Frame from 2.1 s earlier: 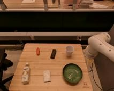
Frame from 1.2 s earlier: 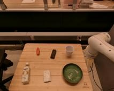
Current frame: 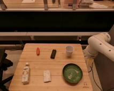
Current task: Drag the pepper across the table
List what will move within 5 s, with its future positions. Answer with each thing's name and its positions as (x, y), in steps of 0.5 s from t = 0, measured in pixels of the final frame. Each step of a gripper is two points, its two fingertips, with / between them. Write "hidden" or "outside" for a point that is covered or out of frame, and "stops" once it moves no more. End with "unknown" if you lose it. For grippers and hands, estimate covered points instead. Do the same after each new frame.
robot's right gripper: (88, 66)/(85, 53) (82, 62)/(78, 50) (79, 61)/(74, 49) (75, 59)/(70, 47) (70, 57)/(65, 46) (67, 57)/(61, 46) (64, 56)/(57, 45) (60, 55)/(53, 45) (58, 54)/(51, 45) (56, 53)/(49, 44) (54, 52)/(46, 43)

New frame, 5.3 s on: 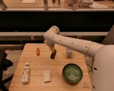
robot's right gripper: (53, 52)/(46, 43) (51, 52)/(44, 43) (50, 52)/(43, 43) (49, 52)/(42, 44) (48, 52)/(41, 44) (47, 52)/(40, 45) (46, 52)/(39, 45) (46, 52)/(38, 46) (45, 53)/(37, 48) (45, 53)/(37, 48) (45, 54)/(37, 49)

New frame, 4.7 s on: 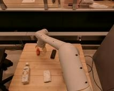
robot's right gripper: (45, 54)/(37, 49) (45, 54)/(37, 49) (46, 54)/(37, 50) (46, 54)/(37, 50) (46, 54)/(37, 51) (46, 54)/(37, 51) (46, 54)/(37, 51) (46, 54)/(36, 52) (46, 54)/(36, 52) (45, 54)/(37, 52) (45, 54)/(37, 53)

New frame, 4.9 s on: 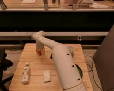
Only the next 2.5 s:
red pepper: (39, 52) (41, 52) (41, 52) (42, 53) (43, 54) (44, 55)
robot's right gripper: (45, 54)/(37, 53) (43, 54)/(40, 53) (42, 54)/(41, 54) (43, 55)/(42, 55) (44, 56)/(43, 56) (45, 57)/(44, 57)

